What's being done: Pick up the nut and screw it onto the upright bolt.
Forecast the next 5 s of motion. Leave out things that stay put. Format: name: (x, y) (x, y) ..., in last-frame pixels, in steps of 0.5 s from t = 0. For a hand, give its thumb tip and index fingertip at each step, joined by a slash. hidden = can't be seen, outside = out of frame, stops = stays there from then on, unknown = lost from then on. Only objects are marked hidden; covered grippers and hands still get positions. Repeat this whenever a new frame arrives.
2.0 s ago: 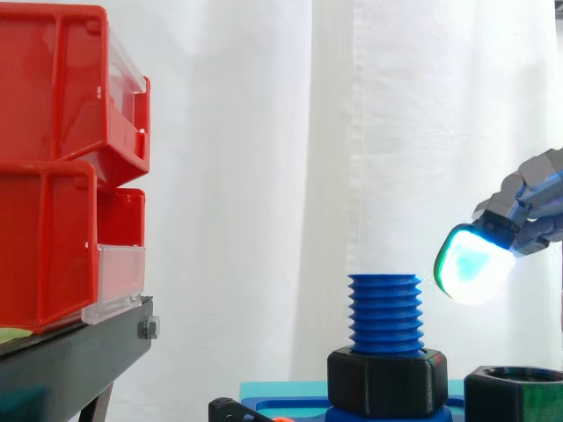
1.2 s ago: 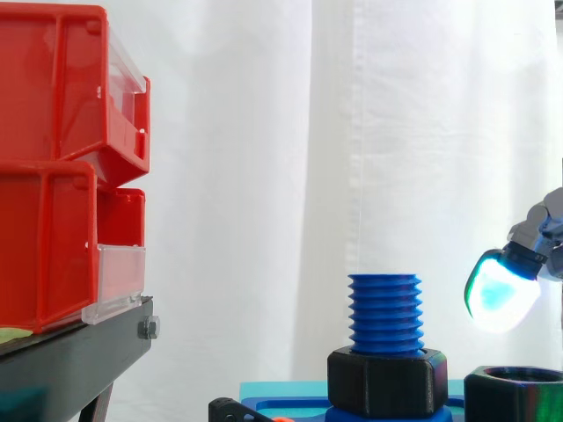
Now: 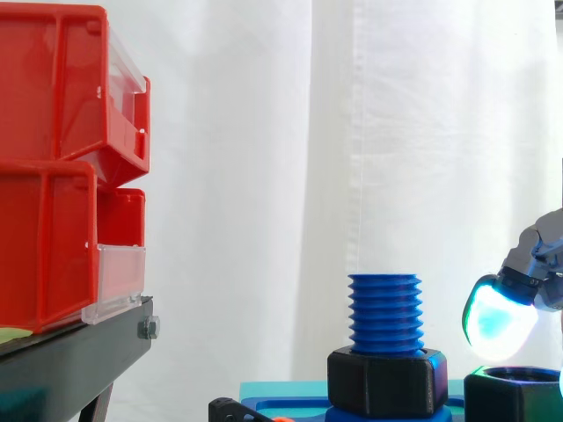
five-fingered robot hand: (561, 385)/(490, 354) (561, 386)/(496, 354) (561, 384)/(497, 353) (561, 385)/(495, 358) (561, 388)/(495, 365) (561, 391)/(496, 372) (561, 393)/(499, 378) (561, 396)/(504, 389) (561, 399)/(518, 399) (561, 399)/(525, 406) (561, 395)/(524, 408)

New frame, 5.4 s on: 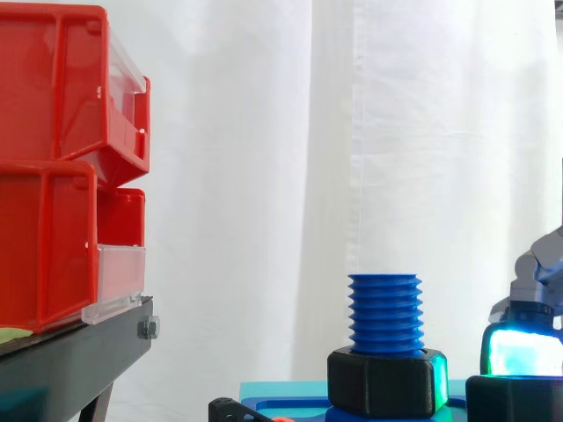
black hex nut: (527, 405) (528, 358) (528, 310) (495, 261) (440, 212) (385, 163) (364, 167) (368, 206) (371, 244) (371, 248) (380, 267)
five-fingered robot hand: (561, 391)/(523, 410) (561, 338)/(520, 370) (561, 285)/(518, 331) (532, 232)/(482, 285) (480, 178)/(423, 236) (428, 124)/(365, 187) (411, 131)/(342, 191) (416, 178)/(343, 232) (421, 224)/(345, 273) (421, 226)/(345, 275) (429, 249)/(354, 295)

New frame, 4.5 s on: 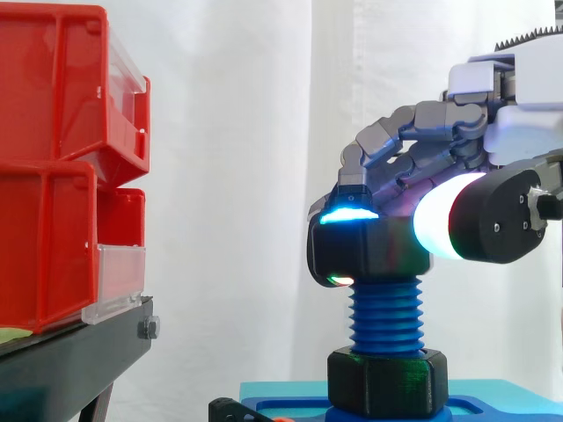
black hex nut: (371, 248) (380, 267) (382, 265) (382, 265) (385, 272) (388, 279) (390, 281) stops
five-fingered robot hand: (421, 226)/(345, 275) (429, 249)/(354, 295) (434, 258)/(363, 309) (435, 258)/(363, 309) (422, 206)/(332, 284) (409, 154)/(301, 259) (392, 53)/(254, 211) (383, 101)/(279, 269) (384, 117)/(301, 276) (383, 127)/(317, 268) (379, 151)/(329, 269)

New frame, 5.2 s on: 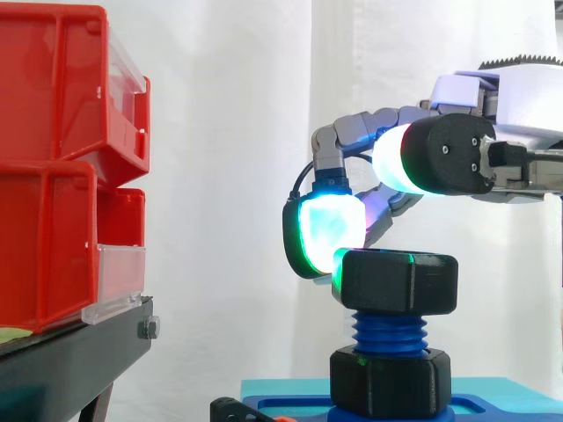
black hex nut: (394, 282) (385, 284) (383, 284) (383, 284) (383, 284) (383, 284) (389, 282) (396, 281) (396, 283) (392, 285) (387, 286)
five-fingered robot hand: (377, 158)/(333, 270) (379, 201)/(355, 303) (383, 207)/(344, 299) (377, 150)/(279, 230) (375, 133)/(252, 237) (390, 169)/(273, 283) (398, 193)/(296, 307) (398, 190)/(312, 307) (399, 192)/(333, 304) (396, 184)/(351, 304) (401, 190)/(363, 316)

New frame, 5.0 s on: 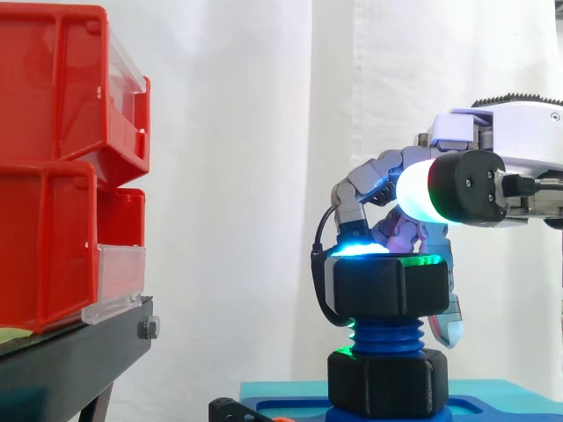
five-fingered robot hand: (401, 191)/(364, 316) (396, 151)/(349, 271) (398, 128)/(273, 227) (397, 152)/(278, 259) (397, 175)/(284, 292) (397, 188)/(296, 309) (397, 185)/(319, 303) (397, 183)/(342, 296) (396, 172)/(336, 282) (391, 151)/(289, 256) (386, 129)/(242, 230)

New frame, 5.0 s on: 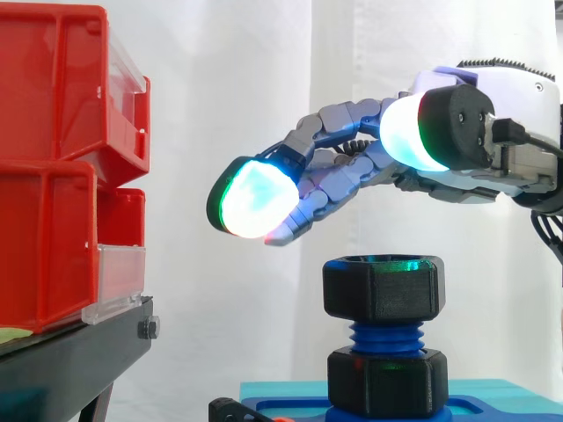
five-fingered robot hand: (386, 129)/(242, 230) (400, 172)/(278, 296) (399, 187)/(309, 307) (397, 190)/(332, 298) (400, 177)/(293, 271) (403, 143)/(258, 245) (407, 125)/(248, 240) (415, 148)/(273, 266) (423, 172)/(298, 291) (425, 176)/(315, 292) (425, 166)/(326, 276)

